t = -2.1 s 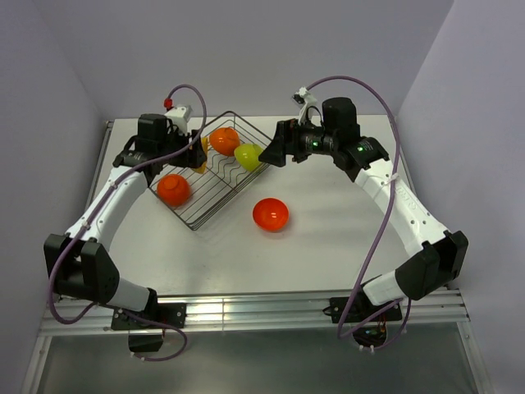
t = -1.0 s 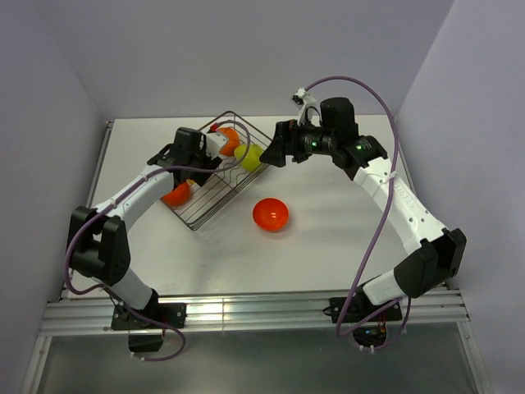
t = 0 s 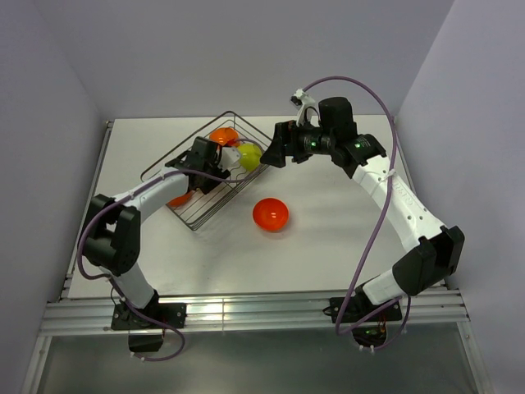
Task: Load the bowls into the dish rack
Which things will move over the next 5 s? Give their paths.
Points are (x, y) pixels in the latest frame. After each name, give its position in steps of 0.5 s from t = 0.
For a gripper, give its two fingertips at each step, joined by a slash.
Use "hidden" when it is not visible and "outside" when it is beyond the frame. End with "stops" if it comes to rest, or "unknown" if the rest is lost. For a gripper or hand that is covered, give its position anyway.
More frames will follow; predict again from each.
robot's left gripper: (196, 168)/(208, 183) (196, 168)/(208, 183) (196, 168)/(209, 183) (194, 166)/(207, 180) (194, 165)/(207, 179) (195, 166)/(211, 184) (196, 168)/(213, 188) (194, 165)/(212, 184) (200, 153)/(221, 171) (195, 131)/(220, 146) (209, 168)/(228, 180)
robot's right gripper: (261, 159)/(281, 152) (262, 159)/(282, 152) (262, 158)/(282, 152) (263, 158)/(282, 151) (263, 158)/(283, 151) (264, 158)/(284, 151) (264, 158)/(284, 151) (264, 158)/(284, 151) (269, 158)/(289, 151) (287, 188)/(301, 182) (281, 210)/(292, 206)

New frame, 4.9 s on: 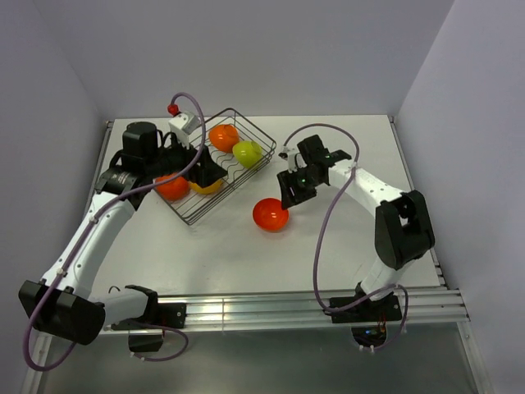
red-orange bowl: (271, 214) (271, 214) (267, 216) (259, 189) (255, 177) (255, 177) (254, 181) (253, 183) (233, 179) (199, 178) (181, 177)
robot's left gripper: (207, 158)/(226, 171) (212, 180)/(229, 190) (215, 185)/(231, 194) (227, 191)/(236, 197) (234, 189)/(241, 191) (241, 190)/(249, 189) (239, 184)/(249, 184) (239, 186)/(248, 185) (219, 182)/(229, 178) (186, 179)/(204, 181) (174, 173)/(191, 184)
robot's right gripper: (282, 208)/(294, 203) (280, 215)/(287, 212) (280, 214)/(280, 214) (264, 176)/(264, 176) (264, 174)/(264, 174) (263, 176)/(263, 176) (261, 180)/(261, 180) (261, 182)/(262, 181) (254, 185)/(266, 180) (256, 184)/(269, 178) (256, 183)/(270, 177)

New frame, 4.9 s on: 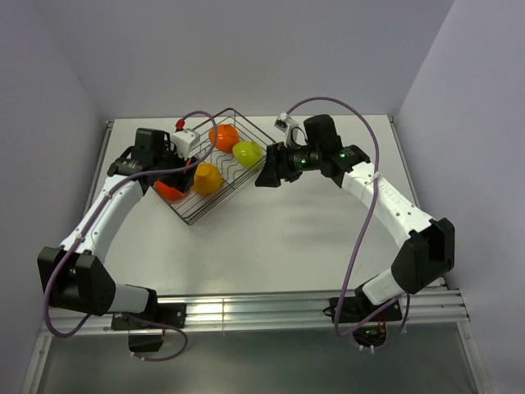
red-orange bowl: (181, 176) (182, 182) (187, 189) (189, 194) (192, 199) (194, 202) stops
robot's left gripper: (175, 172)/(193, 183) (174, 177)/(189, 192) (179, 180)/(192, 196) (179, 184)/(192, 201) (182, 187)/(194, 204) (183, 185)/(198, 208) (186, 177)/(203, 199) (185, 180)/(197, 192) (185, 195)/(198, 207) (186, 192)/(200, 204) (189, 193)/(203, 207)

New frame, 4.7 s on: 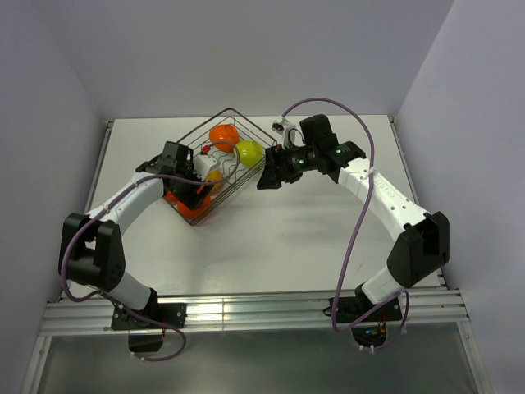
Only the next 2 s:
robot's left gripper: (187, 193)/(201, 206) (189, 193)/(203, 207) (193, 188)/(207, 202) (199, 143)/(222, 160) (236, 150)/(257, 163)
robot's right gripper: (258, 186)/(271, 180) (258, 186)/(271, 180) (258, 186)/(271, 180) (272, 167)/(287, 162) (298, 170)/(318, 169)

